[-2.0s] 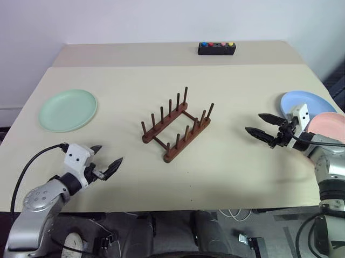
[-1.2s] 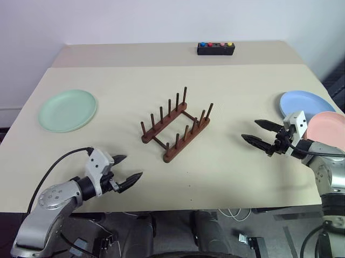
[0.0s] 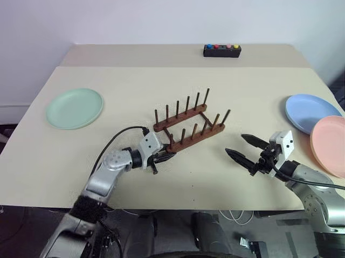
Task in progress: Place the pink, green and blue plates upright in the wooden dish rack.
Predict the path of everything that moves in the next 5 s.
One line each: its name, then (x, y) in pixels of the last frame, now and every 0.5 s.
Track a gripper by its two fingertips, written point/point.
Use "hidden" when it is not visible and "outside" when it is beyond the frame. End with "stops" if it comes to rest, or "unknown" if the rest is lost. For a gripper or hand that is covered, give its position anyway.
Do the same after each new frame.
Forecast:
wooden dish rack: (190, 123) (199, 126) (208, 130) (215, 132) (214, 130) (214, 122) (214, 115) stops
left gripper: (172, 145)/(177, 153) (169, 146)/(173, 155) (166, 146)/(169, 157) (167, 154)/(168, 160) (182, 155)/(183, 156) (185, 142)/(186, 143) (183, 133)/(184, 134) (173, 133)/(175, 135) (150, 135)/(156, 140) (123, 123)/(140, 136) (180, 147)/(188, 172)
right gripper: (241, 134)/(225, 148) (246, 140)/(231, 152) (251, 145)/(236, 156) (254, 154)/(245, 160) (239, 153)/(238, 155) (232, 142)/(231, 144) (231, 133)/(230, 135) (234, 136)/(232, 141) (240, 143)/(233, 155) (248, 137)/(234, 158) (319, 130)/(293, 142)

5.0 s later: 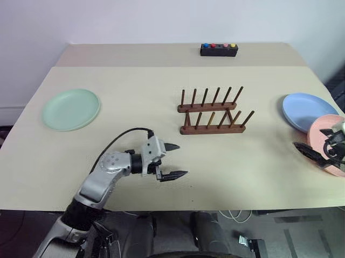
pink plate: (336, 146) (338, 147) (334, 144) (320, 79) (262, 32) (254, 48) (251, 69) (252, 80) (252, 95) stops
left gripper: (180, 147)/(188, 172) (188, 151)/(194, 176) (188, 150)/(195, 175) (188, 148)/(195, 173) (183, 141)/(192, 164) (177, 139)/(188, 161) (177, 140)/(187, 163) (177, 140)/(187, 163) (172, 136)/(183, 158) (147, 117)/(163, 135) (71, 95)/(99, 96)
right gripper: (319, 130)/(293, 142) (309, 147)/(292, 155) (309, 149)/(304, 153) (300, 104)/(296, 107) (261, 54)/(250, 59) (268, 59)/(260, 62) (265, 75)/(258, 77) (268, 81)/(260, 83) (268, 81)/(254, 86) (232, 90)/(222, 107) (194, 107)/(190, 132)

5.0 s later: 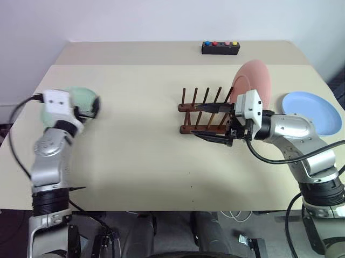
green plate: (72, 108) (72, 108) (77, 111) (111, 89) (154, 56) (176, 55) (182, 60) (185, 59) (202, 27) (217, 51) (228, 59)
left gripper: (71, 95)/(99, 96) (33, 109)/(57, 118) (47, 121)/(53, 123) (78, 90)/(82, 89) (118, 48)/(122, 46) (141, 43)/(144, 41) (148, 45)/(155, 44) (132, 47)/(157, 48) (112, 71)/(139, 80) (144, 111)/(162, 129) (163, 129)/(177, 150)
right gripper: (194, 107)/(190, 132) (191, 110)/(188, 133) (194, 111)/(188, 134) (189, 102)/(183, 126) (182, 90)/(176, 114) (181, 88)/(177, 107) (179, 98)/(180, 101) (182, 94)/(182, 96) (200, 62)/(192, 66) (222, 68)/(213, 71) (235, 68)/(226, 70)

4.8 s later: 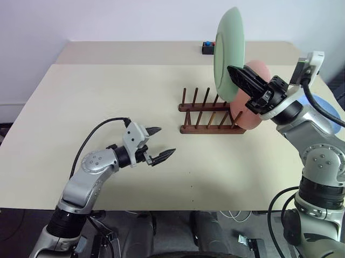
green plate: (229, 54) (225, 66) (223, 74) (223, 85) (224, 91) (224, 91) (224, 91) (221, 91) stops
blue plate: (312, 114) (312, 114) (312, 114) (312, 114) (312, 114) (312, 114) (312, 114) (310, 113) (311, 112) (322, 69) (301, 7)
left gripper: (162, 128)/(176, 149) (164, 131)/(178, 152) (165, 132)/(179, 153) (165, 132)/(179, 153) (165, 132)/(179, 153) (165, 132)/(179, 153) (168, 131)/(182, 152) stops
right gripper: (236, 65)/(227, 67) (232, 73)/(224, 75) (230, 79)/(223, 81) (234, 81)/(220, 85) (243, 73)/(223, 82) (258, 55)/(236, 71) (295, 78)/(271, 94) (305, 109)/(286, 123) (296, 117)/(288, 126) (300, 79)/(297, 83) (282, 14)/(274, 18)

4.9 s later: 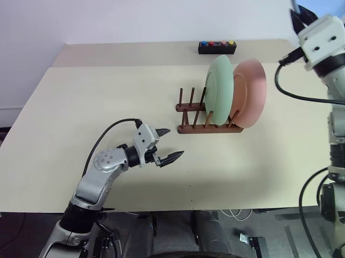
green plate: (219, 90) (219, 90) (219, 90) (219, 90) (223, 92) (228, 94) (232, 95) (234, 96) (235, 96) (233, 96) (223, 96)
blue plate: (321, 1) (220, 31) (187, 54) (193, 67) (194, 75) (193, 86) (193, 95) stops
left gripper: (171, 131)/(184, 151) (159, 128)/(174, 147) (153, 126)/(168, 145) (153, 127)/(167, 146) (151, 126)/(166, 145) (150, 126)/(165, 144) (156, 127)/(170, 146) (170, 130)/(183, 152) (179, 132)/(190, 155) stops
right gripper: (298, 5)/(290, 9) (220, 48)/(210, 52) (194, 70)/(184, 72) (198, 75)/(191, 76) (199, 80)/(192, 81) (201, 80)/(190, 84) (212, 84)/(199, 89) (236, 101)/(230, 104) (251, 111)/(249, 114) (249, 112)/(247, 115) (234, 110)/(232, 112)

